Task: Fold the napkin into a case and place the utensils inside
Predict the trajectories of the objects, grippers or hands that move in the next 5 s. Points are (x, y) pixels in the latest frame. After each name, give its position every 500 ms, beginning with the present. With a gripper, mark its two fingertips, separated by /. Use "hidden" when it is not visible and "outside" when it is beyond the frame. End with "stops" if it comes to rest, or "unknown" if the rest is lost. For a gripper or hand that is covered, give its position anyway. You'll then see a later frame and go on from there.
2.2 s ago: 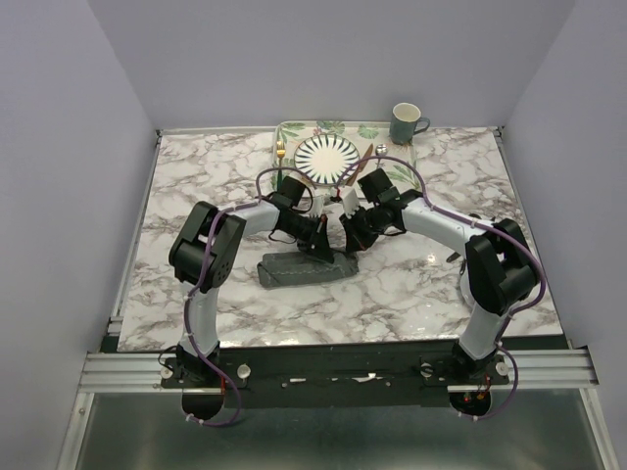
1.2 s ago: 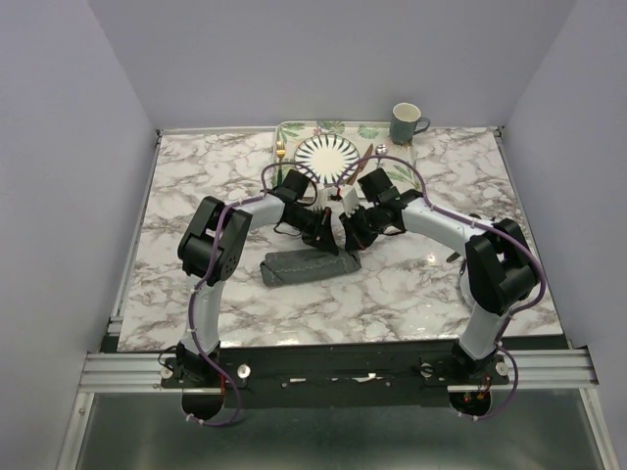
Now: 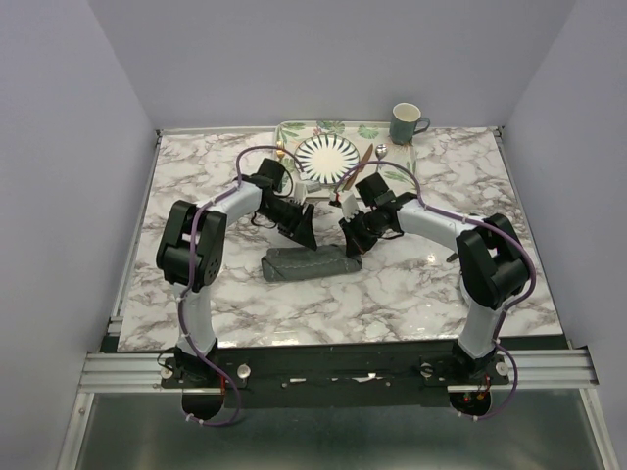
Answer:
robot's left gripper: (311, 244)/(317, 248) (326, 248)/(327, 248) (329, 248)/(330, 248) (325, 248)/(328, 249) (327, 250)/(327, 250) (332, 248)/(332, 248) (330, 244)/(333, 243) (303, 228)/(309, 226) (293, 248)/(296, 250) (314, 267)/(315, 274) (337, 261)/(337, 264)
robot's right gripper: (348, 254)/(348, 254) (348, 255)/(348, 255) (348, 253)/(348, 253) (348, 253)/(348, 253) (348, 253)/(348, 253) (348, 253)/(348, 253) (347, 255)/(347, 255) (347, 255)/(347, 255) (351, 259)/(355, 256) (338, 234)/(342, 231) (337, 246)/(338, 246)

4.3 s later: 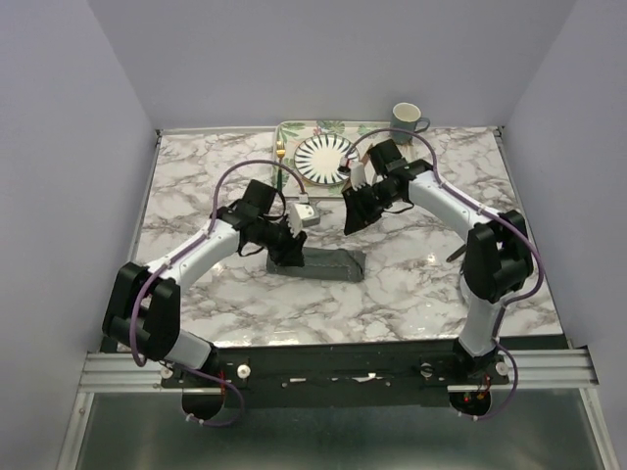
robot's left gripper: (302, 258)/(304, 264) (332, 264)/(333, 268) (345, 257)/(345, 258) (343, 254)/(343, 255) (340, 268)/(341, 269) (346, 264)/(346, 265) (346, 264)/(346, 265) (346, 264)/(346, 265) (314, 239)/(318, 244) (298, 258)/(301, 257) (298, 255)/(301, 252)
robot's right gripper: (344, 233)/(349, 230) (336, 244)/(339, 243) (337, 250)/(337, 250) (337, 253)/(337, 253) (336, 252)/(337, 251) (336, 255)/(338, 255) (356, 244)/(357, 244) (357, 267)/(358, 268) stops

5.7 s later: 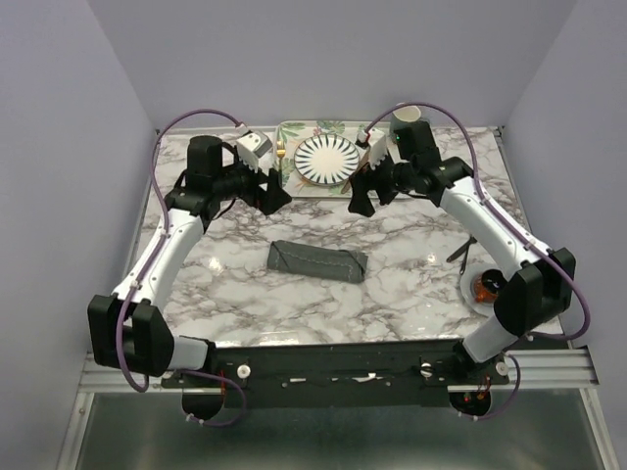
robot's left gripper: (271, 181)/(292, 197) (303, 246)/(317, 244) (332, 267)/(332, 267) (334, 275)/(335, 276) (338, 269)/(340, 270) (339, 267)/(340, 267) (340, 264)/(343, 264) (337, 252)/(345, 253) (330, 242)/(334, 253) (344, 256)/(343, 263) (353, 256)/(351, 264)
robot's right gripper: (350, 208)/(369, 189) (334, 243)/(346, 238) (352, 229)/(359, 228) (347, 234)/(354, 234) (338, 249)/(345, 248) (337, 248)/(349, 246) (352, 244)/(361, 242) (359, 248)/(360, 248) (360, 250)/(360, 250) stops

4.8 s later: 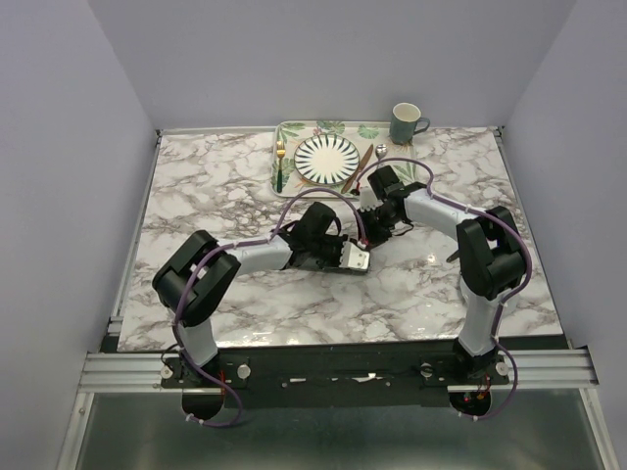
robot's left gripper: (351, 256)/(350, 264) (351, 259)/(350, 264) (350, 258)/(350, 258) (351, 258)/(351, 258) (351, 257)/(351, 257) (337, 238)/(337, 238) (340, 259)/(340, 259) stops
robot's right gripper: (358, 253)/(358, 253) (357, 254)/(357, 254) (356, 254)/(356, 254) (357, 254)/(357, 254) (357, 257)/(357, 257) (358, 259)/(358, 259) (358, 261)/(358, 261) (357, 263)/(359, 262) (349, 238)/(358, 234) (349, 250)/(359, 245) (354, 252)/(355, 251)

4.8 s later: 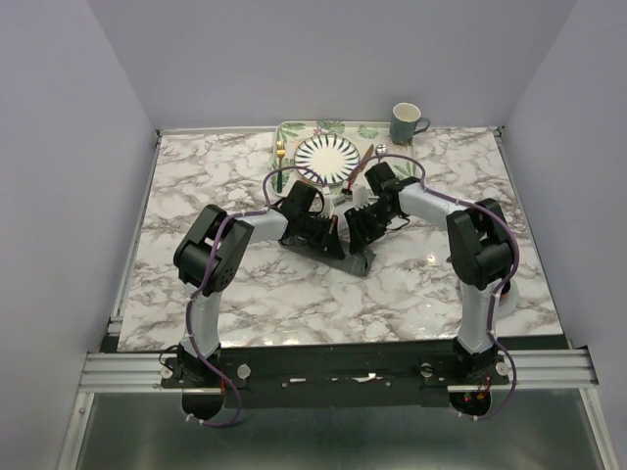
dark grey napkin: (327, 252) (327, 249) (325, 241) (322, 237) (316, 258) (313, 272) (313, 275) (313, 276) (314, 279) (318, 281) (322, 283)
robot's left gripper: (343, 256)/(343, 256) (339, 252)/(342, 252) (288, 203)/(296, 204) (269, 213)/(277, 214) (261, 226)/(269, 227) (255, 239)/(262, 244) (279, 259)/(282, 264) (277, 281)/(278, 283) (277, 277)/(280, 280) (276, 274)/(277, 277) (283, 293)/(283, 294)
robot's right gripper: (351, 252)/(358, 249) (354, 251)/(354, 251) (356, 228)/(356, 228) (349, 240)/(349, 240) (341, 267)/(341, 267) (340, 290)/(340, 285) (331, 291)/(335, 262) (352, 274)/(359, 254) (353, 288)/(355, 276) (357, 287)/(360, 273) (356, 282)/(361, 270)

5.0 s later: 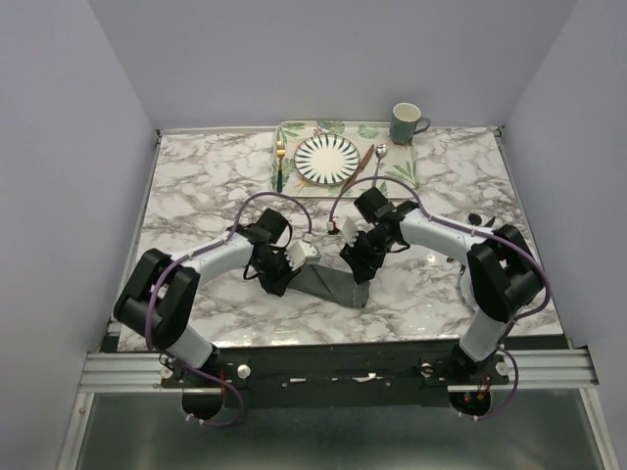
dark grey napkin: (322, 283) (323, 272) (324, 262) (324, 258) (324, 256) stops
robot's left gripper: (283, 293)/(283, 294) (302, 239)/(304, 241) (295, 234)/(298, 236) (309, 224)/(310, 225) (317, 223)/(318, 224) (308, 197)/(317, 206) (292, 207)/(303, 215) (291, 209)/(301, 217) stops
robot's right gripper: (356, 282)/(361, 270) (341, 295)/(350, 285) (339, 277)/(348, 269) (350, 266)/(359, 259) (392, 248)/(407, 241) (459, 226)/(480, 227) (479, 228)/(492, 232) (477, 223)/(487, 226) (468, 225)/(475, 227) (468, 225)/(473, 226) (462, 231)/(470, 234)

